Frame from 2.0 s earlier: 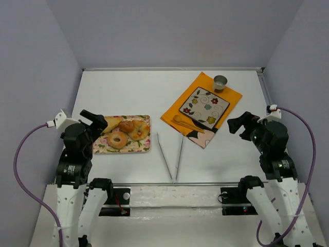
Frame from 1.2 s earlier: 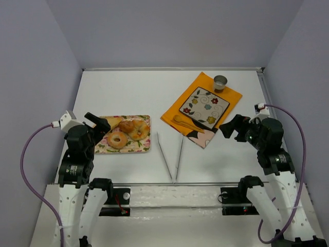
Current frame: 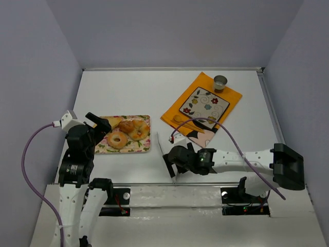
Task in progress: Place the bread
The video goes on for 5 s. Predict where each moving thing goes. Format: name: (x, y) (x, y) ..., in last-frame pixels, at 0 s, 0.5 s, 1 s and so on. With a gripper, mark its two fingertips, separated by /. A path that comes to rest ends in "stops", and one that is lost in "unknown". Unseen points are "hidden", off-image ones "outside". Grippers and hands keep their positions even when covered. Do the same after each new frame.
metal tongs: (171, 155) (171, 155) (175, 153) (172, 142) (147, 152) (139, 149) (136, 151) (133, 153) (132, 151) (131, 152) (130, 149)
robot's right gripper: (169, 169)/(185, 161) (166, 167)/(183, 161) (170, 161)/(179, 160) (170, 148)/(176, 145) (147, 157)/(152, 152) (138, 156)/(145, 152) (135, 159)/(143, 156) (131, 159)/(139, 156) (130, 157)/(139, 154) (131, 159)/(137, 157) (130, 155)/(136, 153)

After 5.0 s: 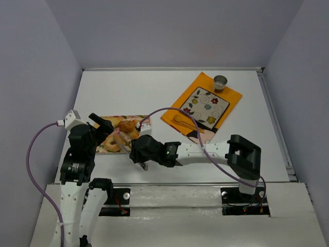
metal tongs: (130, 149) (132, 143) (135, 148) (132, 150) (130, 150) (130, 151) (129, 148) (153, 122) (216, 104) (213, 112) (225, 109)
ring-shaped bagel: (113, 143) (115, 141) (116, 140) (116, 140) (117, 139) (116, 139) (106, 143) (134, 112) (210, 92) (206, 103) (206, 104)
robot's right gripper: (130, 155)/(135, 153) (133, 144)/(136, 142) (135, 153)/(140, 151) (131, 156)/(140, 155) (128, 155)/(136, 155) (128, 157)/(134, 157) (129, 150)/(133, 149) (153, 127)/(157, 126) (213, 108)/(218, 110) (210, 115)/(217, 118) (219, 112)/(228, 117)

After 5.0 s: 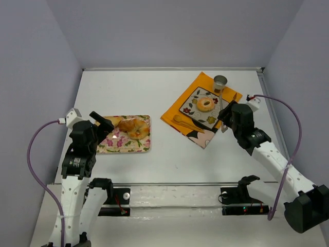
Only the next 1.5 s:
metal tongs: (226, 109) (231, 117) (230, 128) (230, 133)
robot's right gripper: (221, 111)/(230, 116) (236, 128)/(246, 137) (234, 129)/(248, 141) unknown

